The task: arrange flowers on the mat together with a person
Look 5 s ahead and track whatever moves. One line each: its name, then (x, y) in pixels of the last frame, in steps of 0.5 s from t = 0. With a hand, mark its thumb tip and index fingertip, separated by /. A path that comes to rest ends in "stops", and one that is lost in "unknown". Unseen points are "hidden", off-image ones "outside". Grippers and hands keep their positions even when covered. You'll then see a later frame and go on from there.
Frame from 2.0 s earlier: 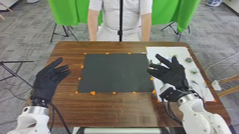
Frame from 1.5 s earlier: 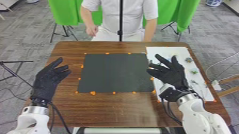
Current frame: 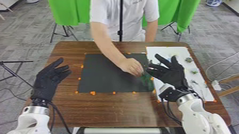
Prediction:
green leafy sprig: (147, 80) (118, 80) (95, 81) stops
branching sprig with olive buds: (194, 87) (194, 87) (194, 87) (194, 87) (194, 87) (194, 87) (194, 87) (194, 87) (194, 87) (191, 85) (177, 75)
left robot hand: (62, 59)/(68, 67) (62, 59)/(69, 67) (62, 59)/(69, 67) (61, 58)/(68, 66) (61, 57)/(67, 65) (59, 56)/(66, 64) (58, 56)/(64, 64) (57, 55)/(63, 63) (57, 54)/(63, 62) stops
right robot hand: (174, 57)/(156, 55) (174, 57)/(156, 55) (174, 57)/(156, 55) (173, 56)/(157, 54) (174, 58)/(162, 55) (184, 65)/(180, 63) (193, 72)/(199, 71) (198, 79)/(209, 78) (197, 86)/(206, 83) (193, 89)/(201, 86) (180, 78)/(187, 75)
person's hand: (142, 71)/(141, 75) (117, 71)/(115, 75) (96, 72)/(93, 75) (98, 55)/(95, 58) (99, 38)/(97, 41) outside outside outside outside outside outside

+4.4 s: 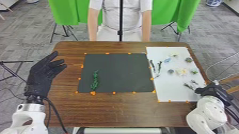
branching sprig with olive buds: (194, 87) (180, 77) (166, 68) (151, 58) (117, 63) (108, 76) (109, 81) (109, 82) stops
left robot hand: (57, 53)/(63, 61) (55, 53)/(62, 61) (54, 53)/(61, 61) (53, 53)/(60, 61) (58, 50)/(65, 59) (64, 48)/(71, 57) (66, 48)/(73, 57) (65, 50)/(71, 58) (60, 52)/(66, 61) stops
right robot hand: (196, 91)/(204, 88) (182, 80)/(190, 77) (169, 70)/(175, 66) (155, 59)/(161, 55) (121, 64)/(125, 58) (111, 75)/(114, 69) (110, 79)/(112, 73) (107, 74)/(112, 67) (110, 71)/(120, 63) (114, 81)/(123, 73) (110, 85)/(119, 77)

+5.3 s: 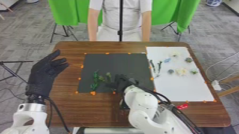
dark green forked sprig: (156, 68) (156, 68) (156, 68) (156, 68) (156, 68) (156, 68) (155, 69) (138, 79) (133, 81) stops
left robot hand: (59, 51)/(66, 60) (57, 53)/(64, 61) (54, 53)/(62, 62) (50, 54)/(59, 64) (51, 55)/(60, 65) (52, 57)/(61, 67) (54, 58)/(62, 68) stops
right robot hand: (106, 85)/(116, 77) (117, 77)/(124, 71) (156, 55)/(147, 53) (179, 60)/(162, 57) (180, 60)/(162, 57) (181, 60)/(163, 57) (182, 60)/(163, 57) (181, 60)/(163, 57) (181, 60)/(163, 57) (179, 61)/(167, 59) (174, 66)/(175, 64)
person's hand: outside outside outside outside outside outside (153, 63)/(151, 67) (136, 72)/(134, 76) (129, 65)/(125, 70) (110, 45)/(107, 49) outside

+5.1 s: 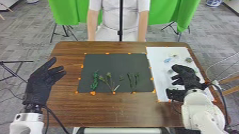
blue-grey flower: (171, 72) hidden hidden hidden hidden hidden hidden hidden (88, 83) stops
left robot hand: (55, 58)/(63, 68) (56, 57)/(63, 67) (56, 56)/(63, 66) (56, 56)/(63, 65) (57, 52)/(65, 62) (62, 44)/(70, 54) (67, 36)/(74, 47) (70, 33)/(77, 45) (70, 35)/(77, 46) (58, 42)/(66, 52) (55, 49)/(63, 59)
right robot hand: (173, 67)/(177, 66) (168, 71)/(174, 67) (165, 74)/(171, 68) (164, 76)/(169, 70) (143, 75)/(147, 68) (98, 71)/(101, 64) (89, 74)/(89, 68) (87, 78)/(87, 71) (87, 79)/(89, 69) (84, 67)/(88, 57) (132, 59)/(123, 53)

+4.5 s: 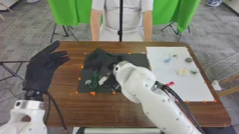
large cream flower: (181, 72) (181, 72) (181, 72) hidden hidden hidden hidden (134, 57) (96, 66) (96, 69) (96, 69)
left robot hand: (58, 42)/(66, 52) (55, 49)/(63, 59) (53, 55)/(61, 64) (55, 58)/(62, 67) (56, 58)/(63, 67) (57, 58)/(64, 67) (57, 58)/(65, 67) stops
right robot hand: (84, 67)/(88, 57) (132, 59)/(123, 53) (172, 54)/(153, 51) (181, 63)/(164, 59) (181, 65)/(165, 62) (181, 65)/(164, 62) (180, 65)/(163, 62) (180, 65)/(163, 62) (180, 64)/(163, 61) (179, 64)/(163, 61) (181, 64)/(167, 61)
person's hand: outside outside outside outside (120, 37)/(120, 43) (175, 62)/(174, 69) (169, 63)/(169, 68) (131, 54)/(131, 59) (94, 62)/(95, 67) (95, 65)/(91, 70) (93, 51)/(87, 55)

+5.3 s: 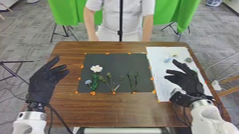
small pale green flower: (194, 72) hidden (194, 72) hidden hidden hidden hidden (122, 63) hidden hidden hidden
left robot hand: (58, 57)/(66, 66) (58, 57)/(65, 66) (57, 56)/(65, 65) (58, 55)/(65, 65) (58, 55)/(66, 64) (58, 55)/(66, 64) (50, 58)/(59, 66) (45, 59)/(54, 68) (50, 54)/(58, 63) (52, 53)/(60, 62) (53, 53)/(61, 62)
right robot hand: (184, 64)/(173, 61) (183, 70)/(187, 68) (192, 68)/(202, 64) (189, 73)/(199, 67) (186, 74)/(194, 68) (184, 72)/(190, 66) (149, 66)/(154, 62) (115, 63)/(119, 60) (98, 69)/(100, 62) (98, 73)/(100, 65) (99, 74)/(101, 65)

